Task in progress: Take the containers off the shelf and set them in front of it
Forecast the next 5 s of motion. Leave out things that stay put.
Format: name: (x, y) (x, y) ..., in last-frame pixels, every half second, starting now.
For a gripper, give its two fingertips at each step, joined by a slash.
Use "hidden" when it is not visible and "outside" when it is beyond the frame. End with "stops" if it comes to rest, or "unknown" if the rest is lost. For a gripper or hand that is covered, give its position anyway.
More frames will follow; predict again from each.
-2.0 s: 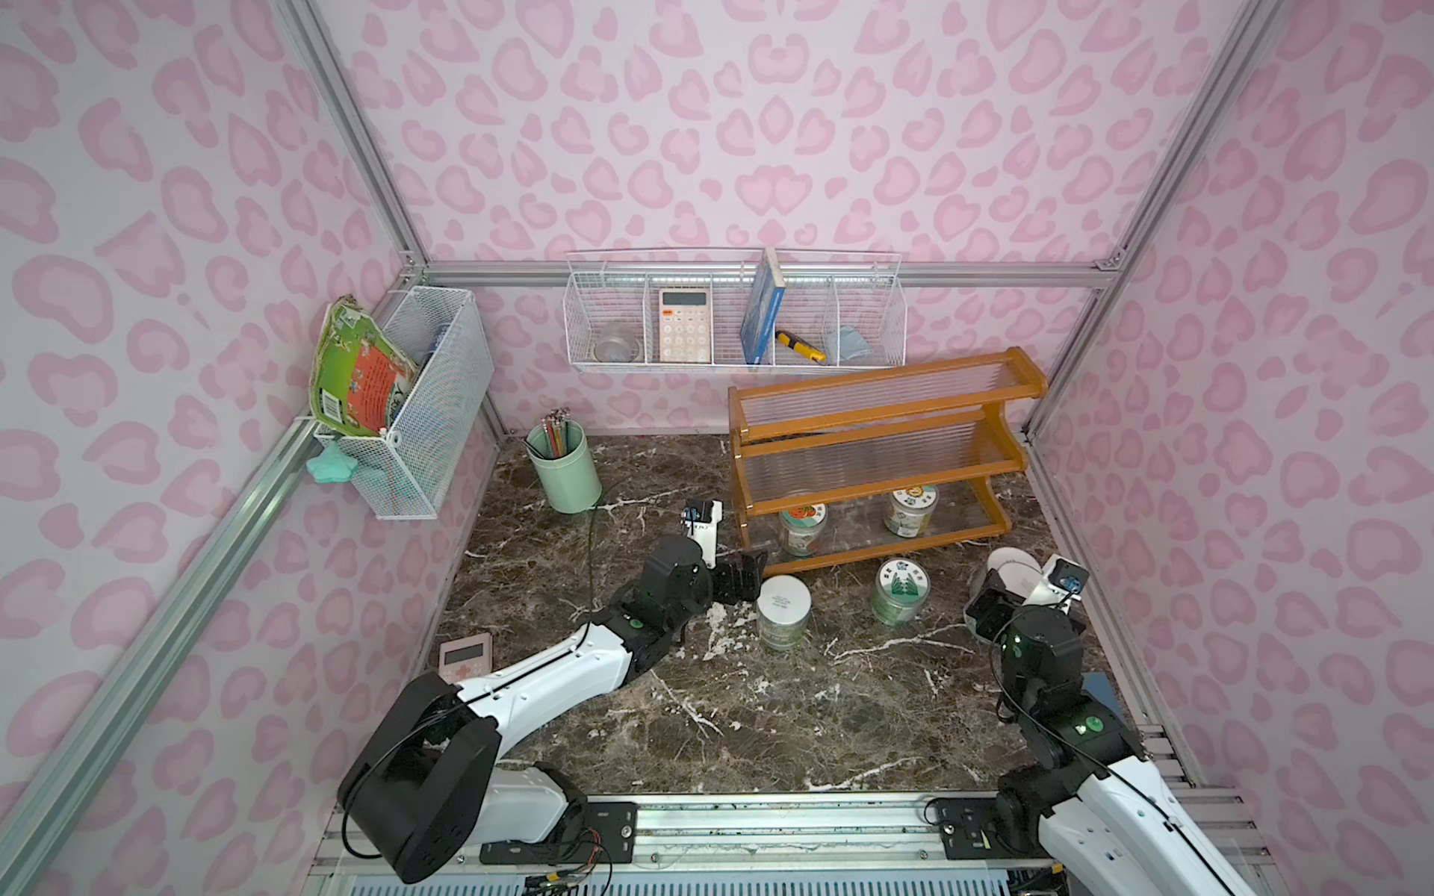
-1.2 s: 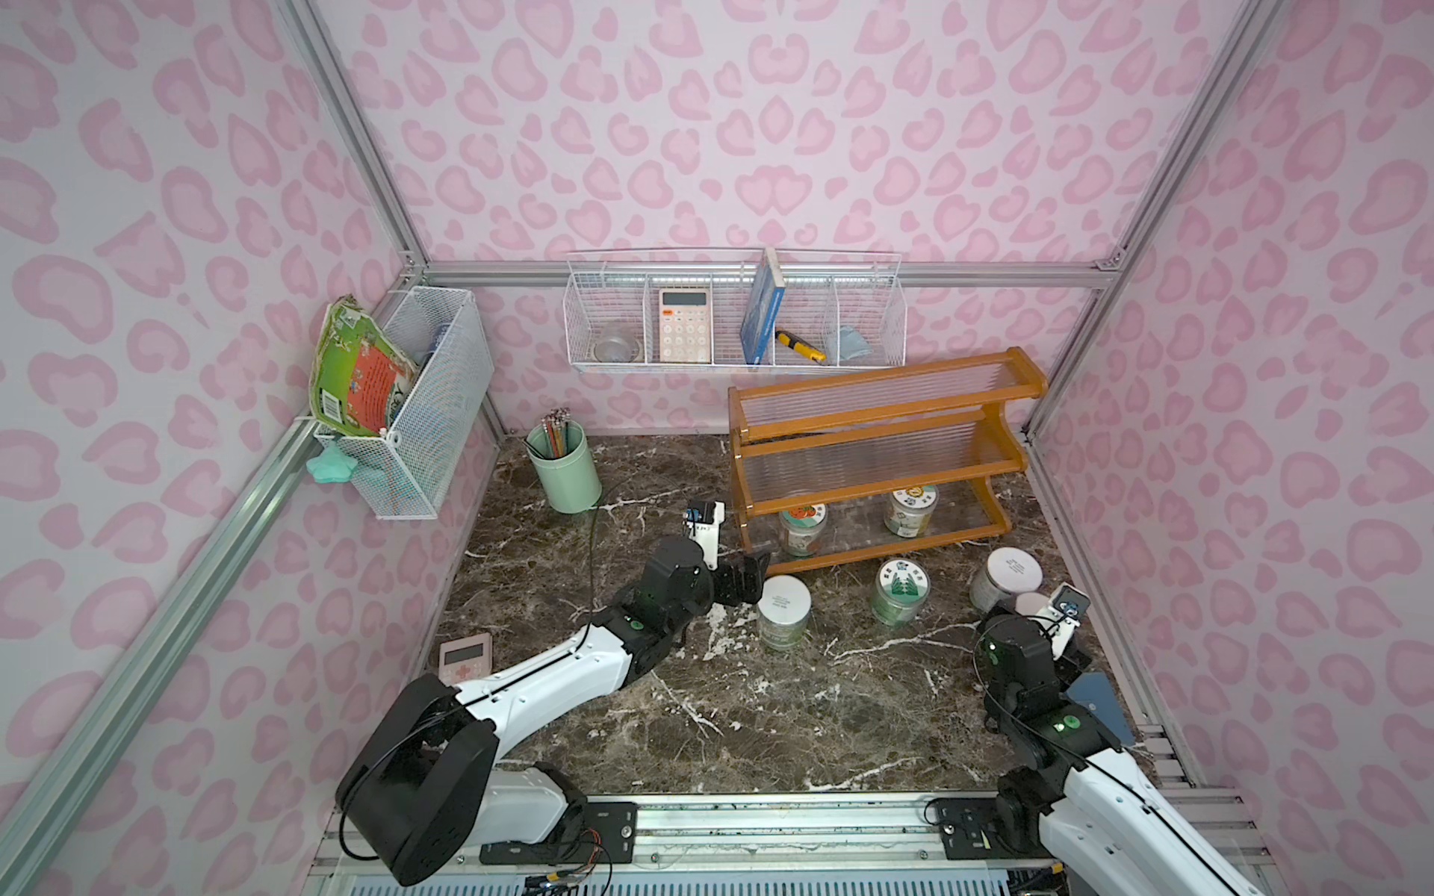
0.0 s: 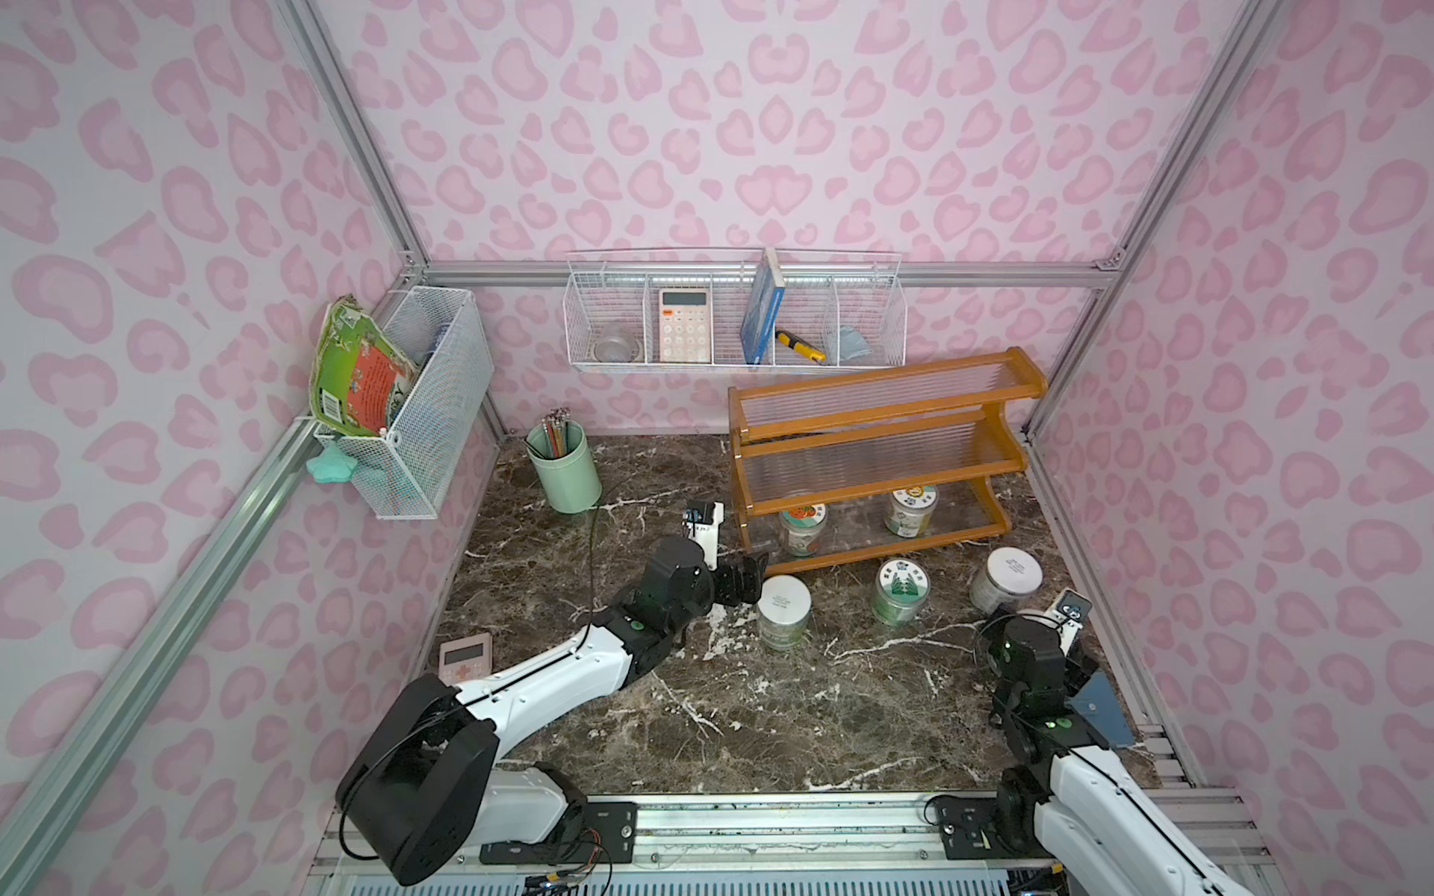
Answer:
robot's right gripper: (1015, 604)/(1076, 640) (1028, 591)/(1090, 631) (1008, 550)/(1076, 576) (947, 535)/(1008, 537) (922, 518)/(972, 513) (906, 516)/(953, 506) (897, 504)/(944, 493) (889, 498)/(935, 486) (888, 495)/(934, 484) (891, 493)/(927, 484) (899, 495)/(939, 487)

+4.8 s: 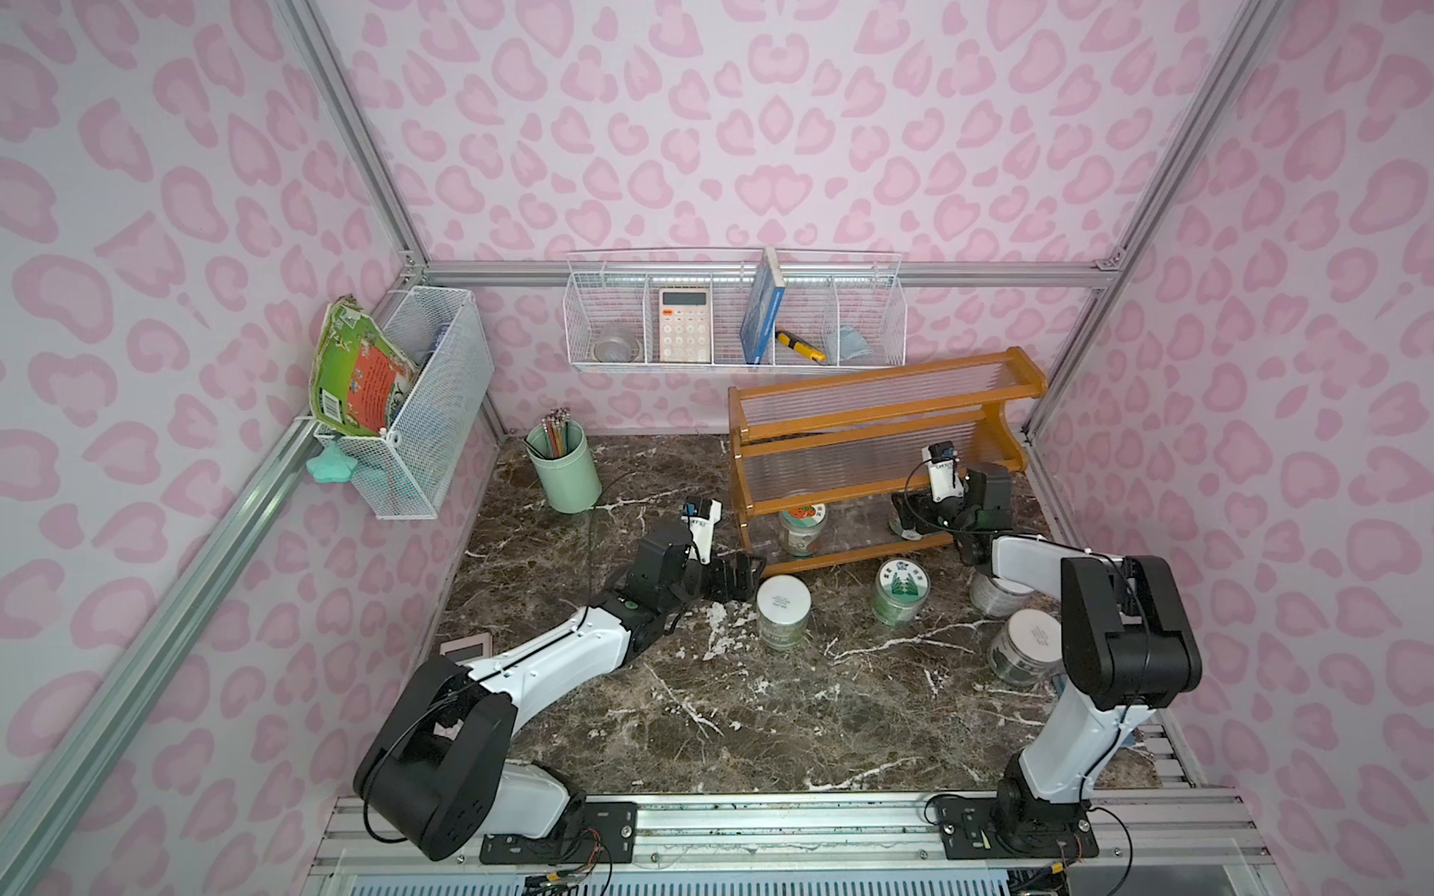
container with yellow flower lid: (914, 513) (928, 522) (948, 531) (966, 533) (948, 567) (934, 605) (928, 629) (924, 641) stops
robot's left gripper: (717, 554)/(764, 561) (717, 554)/(764, 561) (718, 554)/(765, 562) (721, 553)/(768, 561) (720, 556)/(767, 562) (721, 559)/(768, 565) (721, 560)/(769, 566) (720, 559)/(768, 566) (720, 560)/(768, 567) (722, 559)/(771, 567) (756, 539)/(812, 554)
robot's right gripper: (895, 495)/(934, 487) (905, 507)/(946, 500) (925, 515)/(969, 511) (944, 518)/(994, 515) (920, 556)/(972, 550) (892, 608)/(943, 600) (897, 625)/(949, 625) (899, 628)/(951, 631) (897, 626)/(952, 630) (896, 619)/(957, 624) (911, 572)/(972, 581)

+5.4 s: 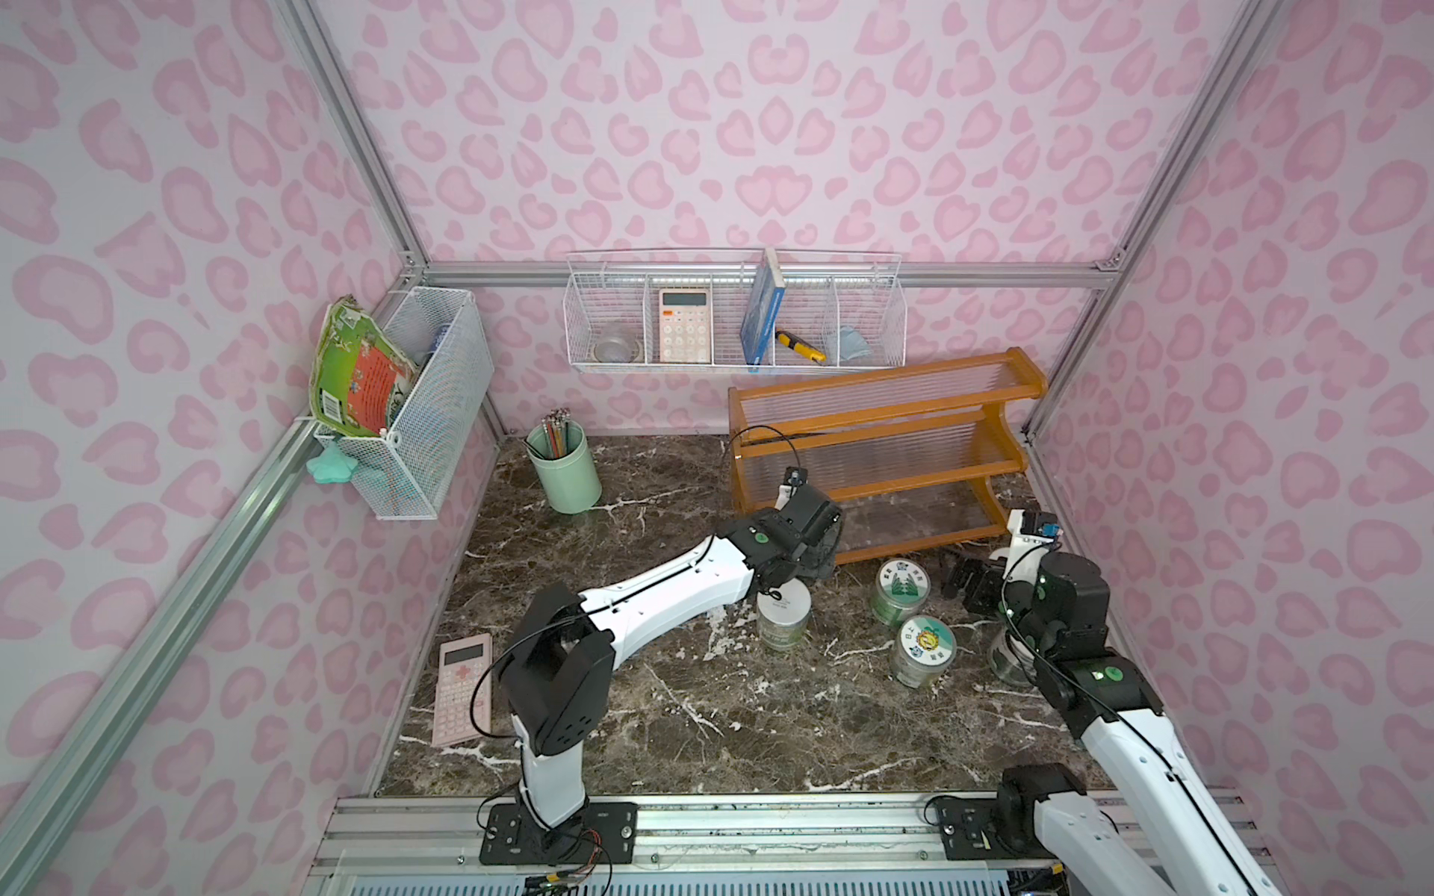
robot's left gripper: (763, 535)/(820, 546) (778, 527)/(833, 536) (778, 524)/(832, 525) (783, 520)/(836, 517) (777, 524)/(827, 518) (775, 530)/(824, 522) (767, 531)/(815, 521) (770, 526)/(811, 517) (776, 527)/(817, 520) (789, 529)/(832, 526) (807, 540)/(852, 539)

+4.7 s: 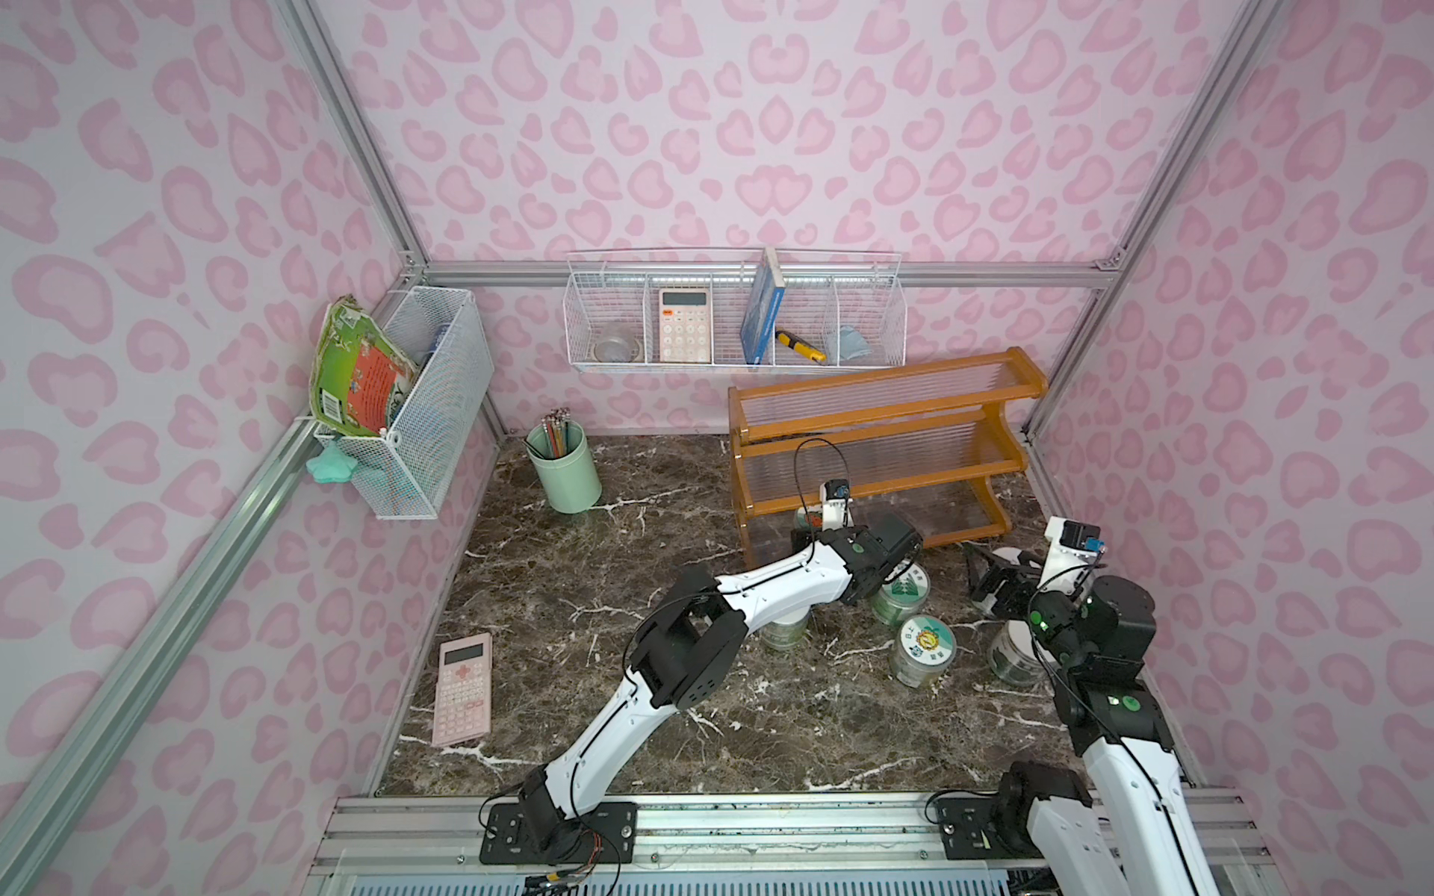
container with orange picture lid: (816, 531) (830, 548) (842, 567) (852, 609) (818, 656) (802, 669) (793, 665) (793, 672) hidden hidden (793, 672)
robot's left gripper: (796, 533)/(839, 531) (810, 547)/(856, 548) (819, 570)/(870, 576) (826, 613)/(881, 629) (793, 659)/(847, 680) (779, 670)/(831, 690) (770, 663)/(821, 678) (761, 663)/(821, 677) (768, 659)/(831, 674) (716, 604)/(784, 612) (634, 546)/(700, 545)

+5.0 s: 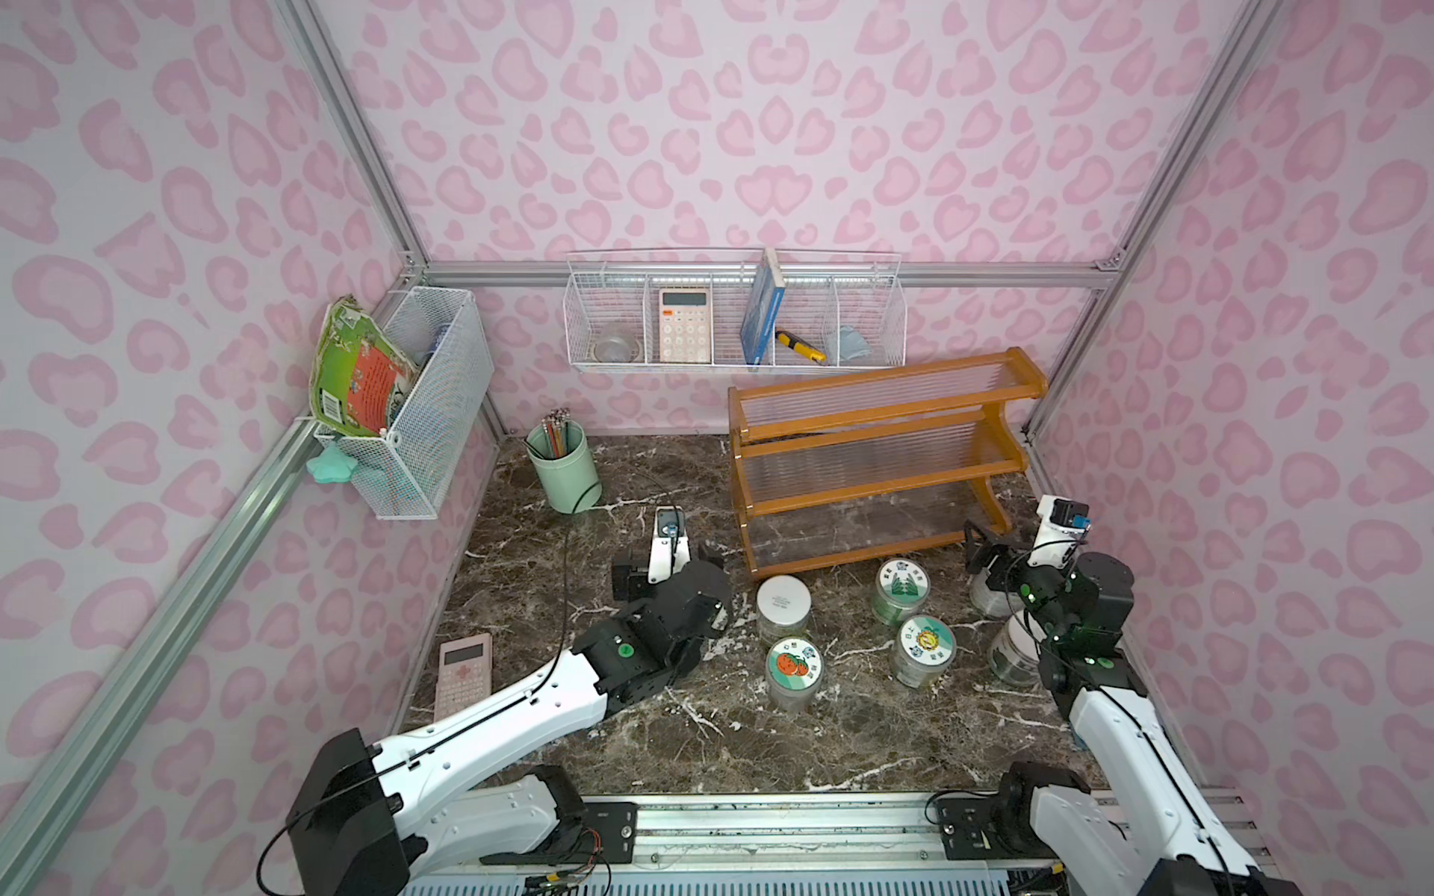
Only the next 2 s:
robot's left gripper: (634, 546)/(700, 545) (578, 557)/(638, 548) (552, 558)/(610, 545) (536, 562)/(592, 549) (535, 566)/(589, 552)
robot's right gripper: (968, 522)/(1022, 528) (955, 547)/(1013, 551) (965, 544)/(1026, 550) stops

